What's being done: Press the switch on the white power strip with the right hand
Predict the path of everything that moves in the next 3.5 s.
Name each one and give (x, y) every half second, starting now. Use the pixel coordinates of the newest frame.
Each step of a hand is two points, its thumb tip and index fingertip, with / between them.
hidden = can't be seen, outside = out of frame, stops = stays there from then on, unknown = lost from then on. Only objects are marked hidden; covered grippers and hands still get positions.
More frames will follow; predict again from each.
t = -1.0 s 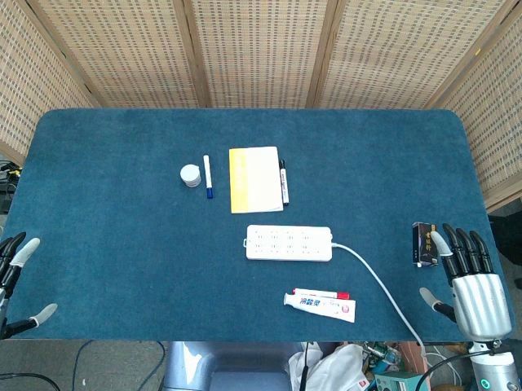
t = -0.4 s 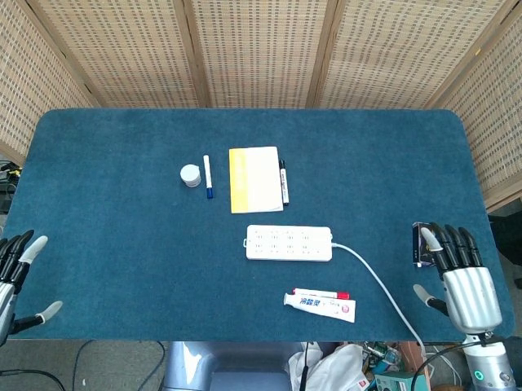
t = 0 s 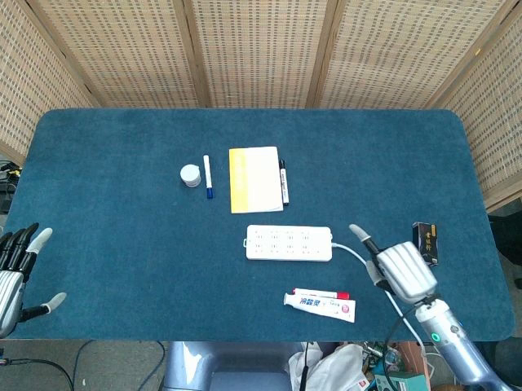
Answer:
right robot hand: (369, 264)/(352, 226) (331, 253)/(312, 234) (331, 253)/(316, 240) (332, 253)/(317, 241) (330, 253)/(316, 242) (329, 253)/(316, 242) (334, 236)/(317, 221) (396, 278)/(396, 221)

